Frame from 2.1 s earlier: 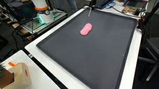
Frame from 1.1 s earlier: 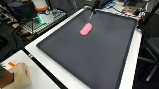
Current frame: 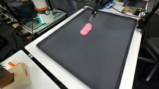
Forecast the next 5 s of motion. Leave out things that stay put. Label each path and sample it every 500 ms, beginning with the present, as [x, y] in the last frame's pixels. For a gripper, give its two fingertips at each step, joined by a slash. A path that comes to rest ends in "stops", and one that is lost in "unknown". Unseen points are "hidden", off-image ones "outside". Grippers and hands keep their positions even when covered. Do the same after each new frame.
thin wooden stick: [91, 18] [92, 18] [93, 19] [93, 18] [91, 16] [90, 13] [90, 10] [90, 9] [90, 9] [91, 9] [91, 14]
gripper: [95, 16]/[94, 17] [95, 17]/[95, 17] [96, 17]/[96, 17] [97, 16]/[96, 16] [95, 15]/[95, 15] [94, 12]/[93, 12] [93, 9]/[93, 9] [94, 7]/[94, 7] [94, 7]/[94, 6] [94, 7]/[94, 6] [94, 13]/[94, 12]

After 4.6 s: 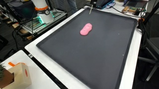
thin wooden stick: [91, 9] [91, 15] [87, 20] [87, 22] [87, 24] [87, 25] [87, 25] [87, 25] [87, 24] [87, 23] [87, 18]
gripper: [95, 7]/[94, 7] [94, 15]/[94, 14] [89, 20]/[89, 19] [90, 23]/[90, 21] [89, 24]/[89, 23] [89, 25]/[89, 24] [89, 26]/[89, 25] [89, 26]/[89, 25] [89, 26]/[89, 24] [90, 23]/[89, 22] [91, 18]/[91, 17]

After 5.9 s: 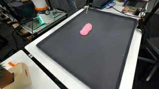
thin wooden stick: [87, 9] [87, 8] [87, 7] [87, 7] [86, 10] [83, 16] [80, 23] hidden hidden hidden hidden
gripper: [90, 8]/[90, 7] [90, 5]/[90, 4] [90, 5]/[90, 4] [90, 6]/[90, 4] [89, 9]/[89, 6] [85, 16]/[85, 13] [80, 22]/[80, 19] [80, 26]/[80, 23] [80, 30]/[80, 27] [81, 30]/[81, 27] [83, 29]/[84, 26]

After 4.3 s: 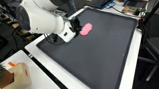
thin wooden stick: hidden hidden hidden hidden hidden hidden [85, 15] [85, 14] [85, 15] [87, 15] [90, 15]
gripper: [80, 30]/[81, 27] [82, 30]/[83, 27] [85, 28]/[85, 25] [85, 24]/[86, 21] [85, 19]/[86, 17] [87, 16]/[86, 14] [88, 14]/[87, 12] [88, 14]/[88, 12] [88, 14]/[88, 12] [90, 13]/[89, 12] [94, 12]/[93, 12]

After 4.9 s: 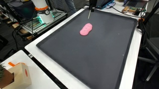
thin wooden stick: [89, 14] [90, 16] [91, 17] [90, 18] [90, 19] [91, 20] [92, 20] [91, 19] [90, 18] [89, 15] [88, 13]
gripper: [93, 12]/[92, 12] [95, 14]/[94, 14] [94, 15]/[93, 15] [93, 16]/[93, 17] [93, 17]/[93, 18] [94, 17]/[94, 18] [95, 17]/[95, 18] [95, 17]/[95, 17] [94, 16]/[93, 16] [92, 14]/[92, 14] [90, 11]/[91, 11]

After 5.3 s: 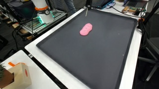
thin wooden stick: [87, 12] [86, 11] [86, 11] [88, 12] [90, 16] [89, 20] [89, 22] [89, 24] stops
gripper: [89, 10]/[90, 9] [88, 9]/[89, 8] [88, 9]/[89, 8] [91, 10]/[91, 9] [93, 15]/[93, 14] [92, 20]/[92, 19] [91, 22]/[91, 21] [91, 24]/[91, 22] stops

